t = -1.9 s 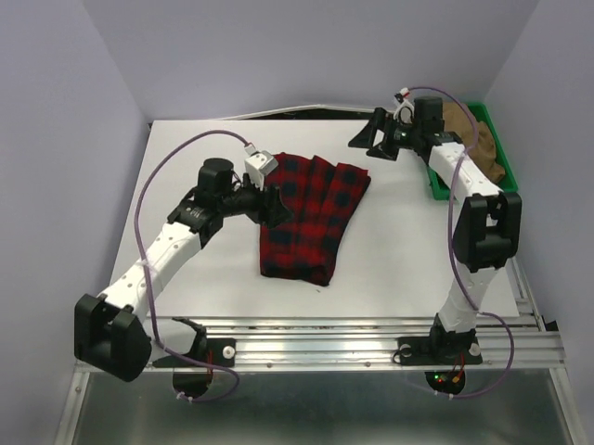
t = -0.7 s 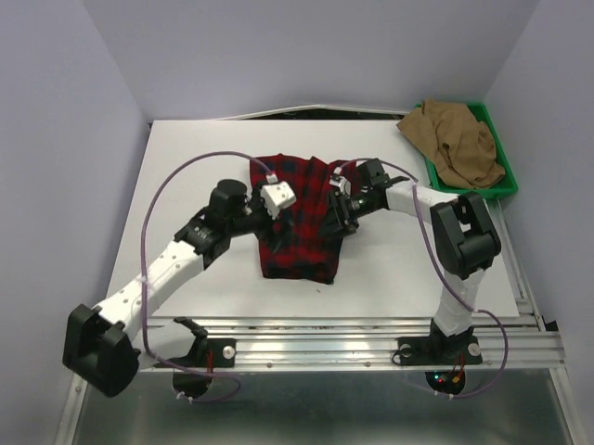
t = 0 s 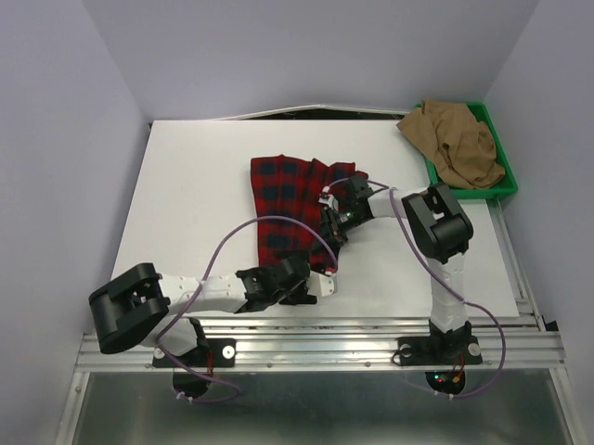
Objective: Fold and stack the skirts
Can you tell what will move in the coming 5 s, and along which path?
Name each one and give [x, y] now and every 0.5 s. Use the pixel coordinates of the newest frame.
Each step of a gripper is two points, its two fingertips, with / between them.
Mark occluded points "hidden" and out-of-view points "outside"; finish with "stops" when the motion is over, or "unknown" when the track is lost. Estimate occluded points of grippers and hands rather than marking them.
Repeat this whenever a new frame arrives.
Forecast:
red plaid skirt: [301, 212] [301, 212] [301, 213] [302, 223] [304, 235] [308, 253] [313, 270] [313, 268] [313, 267] [313, 264] [314, 261]
robot's left gripper: [292, 255]/[296, 284] [294, 256]/[298, 281] [300, 257]/[304, 273] [304, 282]/[304, 282] [311, 301]/[311, 301] [323, 299]/[323, 299] [327, 260]/[327, 260] [314, 245]/[314, 245] [309, 248]/[309, 248] [309, 247]/[309, 250] [307, 221]/[311, 245]
robot's right gripper: [311, 252]/[315, 254] [310, 253]/[314, 255] [310, 253]/[313, 255] [304, 245]/[310, 248] [290, 181]/[298, 181] [294, 209]/[297, 210] [292, 243]/[294, 244] [293, 252]/[295, 252] [293, 252]/[295, 252] [292, 249]/[294, 250] [310, 197]/[319, 201]

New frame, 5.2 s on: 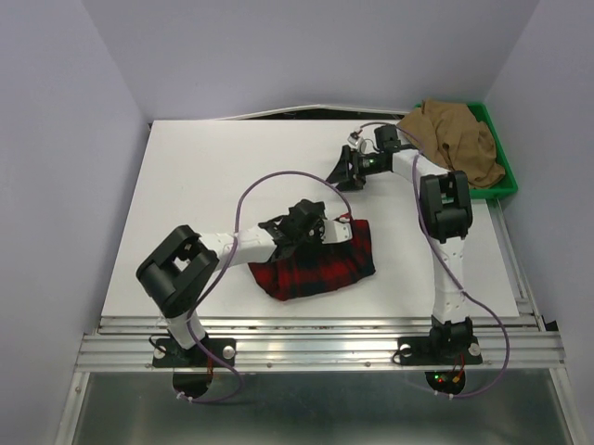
red plaid skirt: [315, 260] [313, 254] [313, 248] [312, 247] [307, 243] [305, 240] [308, 232] [309, 228] stops
robot's left gripper: [306, 215]/[311, 243] [305, 210]/[311, 237] [305, 209]/[312, 232] [304, 210]/[309, 230] [232, 151]/[254, 164] [277, 228]/[289, 229] [269, 223]/[280, 218] [266, 183]/[282, 190] [288, 247]/[298, 242] [285, 231]/[296, 229] [283, 202]/[296, 197]
robot's right gripper: [325, 185]/[334, 191] [353, 178]/[358, 180] [331, 242]/[333, 242] [329, 237]/[330, 238] [323, 232]/[324, 233] [322, 227]/[324, 229] [332, 220]/[335, 225] [326, 187]/[334, 198] [313, 220]/[322, 233] [317, 203]/[323, 217] [311, 191]/[316, 203]

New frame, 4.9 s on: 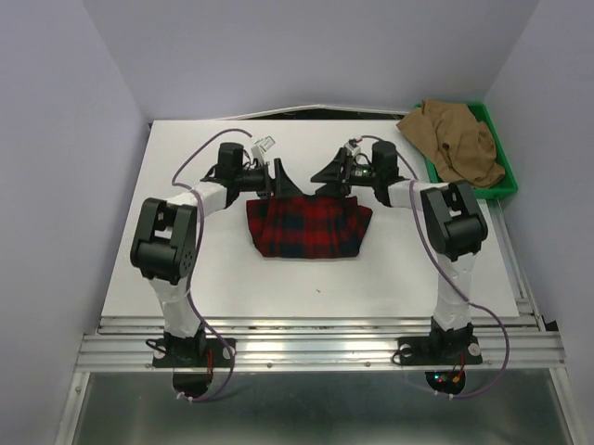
red plaid skirt: [308, 226] [308, 222] [308, 220] [304, 217] [299, 213] [236, 183] [214, 159] [210, 152] stops
robot's left gripper: [290, 195]/[302, 193] [255, 160]/[277, 159] [255, 155]/[287, 157] [296, 214]/[326, 215] [290, 217]/[317, 215] [220, 182]/[246, 184] [205, 149]/[229, 158] [203, 126]/[225, 141] [175, 99]/[208, 112] [186, 199]/[212, 203] [185, 188]/[209, 191]
robot's right gripper: [311, 181]/[316, 193] [312, 165]/[318, 178] [340, 136]/[360, 131] [360, 184]/[386, 179] [363, 185]/[389, 182] [362, 189]/[387, 186] [362, 189]/[388, 186] [364, 185]/[389, 182] [370, 173]/[395, 170] [370, 172]/[396, 169] [383, 168]/[409, 167]

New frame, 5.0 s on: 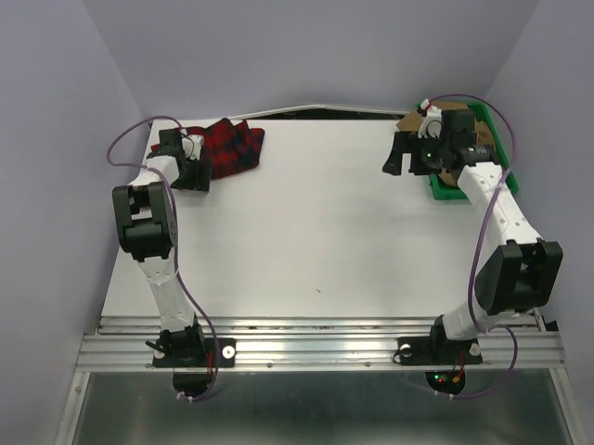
tan pleated skirt: [454, 144] [454, 144] [454, 144] [452, 144] [450, 121] [376, 121] [323, 210] [333, 218] [334, 215] [334, 215] [327, 208]
robot's left gripper: [185, 188]/[209, 191] [199, 189]/[223, 193] [230, 185]/[253, 194] [227, 180]/[251, 188] [218, 175]/[242, 180] [204, 160]/[228, 164] [202, 186]/[226, 198] [234, 204]/[252, 222] [274, 180]/[289, 195] [284, 205]/[286, 207] [284, 215]/[284, 215]
robot's right gripper: [383, 168]/[409, 167] [426, 131]/[455, 135] [443, 128]/[471, 134] [455, 135]/[463, 137] [464, 87]/[464, 87] [382, 68]/[383, 68] [341, 212]/[341, 212] [359, 213]/[372, 191] [348, 205]/[363, 193] [342, 228]/[355, 223] [334, 186]/[349, 182]

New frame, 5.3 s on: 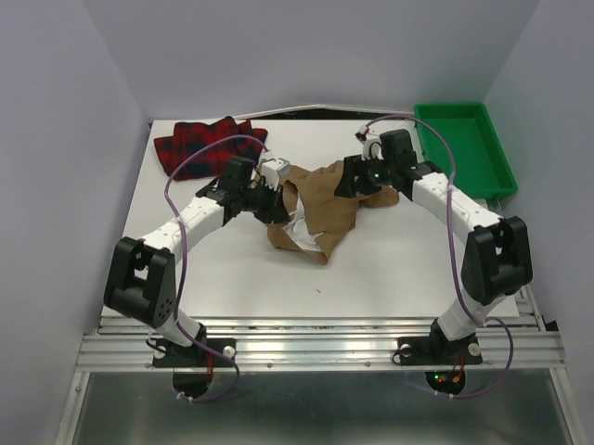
tan pleated skirt: [324, 205] [320, 207] [325, 204] [325, 201] [324, 200] [321, 201] [320, 202] [323, 202] [325, 200] [312, 198] [313, 182]
robot's left gripper: [291, 219]/[291, 219] [293, 228]/[293, 228] [292, 229]/[292, 229] [289, 227]/[289, 227] [281, 223]/[281, 223] [280, 223]/[280, 223] [279, 223]/[279, 223] [279, 223]/[279, 223] [278, 223]/[278, 223] [260, 201]/[260, 201] [244, 159]/[244, 159]
robot's right gripper: [332, 193]/[348, 189] [307, 234]/[320, 226] [308, 231]/[323, 223] [322, 215]/[322, 215] [329, 204]/[331, 203] [334, 213]/[340, 210] [337, 221]/[337, 221] [322, 236]/[335, 225] [336, 231]/[340, 226] [373, 188]/[373, 188] [388, 140]/[388, 140]

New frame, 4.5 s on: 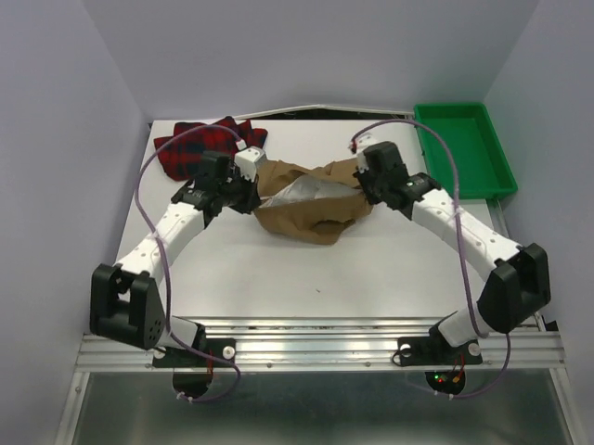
tan pleated skirt: [312, 198] [313, 182] [315, 152] [323, 115] [341, 179] [338, 154] [339, 115] [340, 93] [329, 155] [329, 179] [332, 190]
robot's left gripper: [260, 201]/[260, 201] [244, 159]/[244, 159] [266, 98]/[266, 98] [265, 76]/[265, 76] [272, 154]/[272, 154] [274, 117]/[274, 117] [285, 38]/[285, 38] [288, 95]/[288, 95] [277, 162]/[277, 162] [254, 214]/[260, 229] [257, 217]/[263, 238]
robot's right gripper: [373, 188]/[373, 188] [389, 140]/[389, 140] [396, 81]/[396, 81] [416, 60]/[416, 60] [407, 121]/[407, 121] [406, 83]/[406, 83] [425, 35]/[425, 35] [410, 79]/[410, 79] [392, 169]/[392, 169] [387, 232]/[397, 214] [389, 229]/[401, 210]

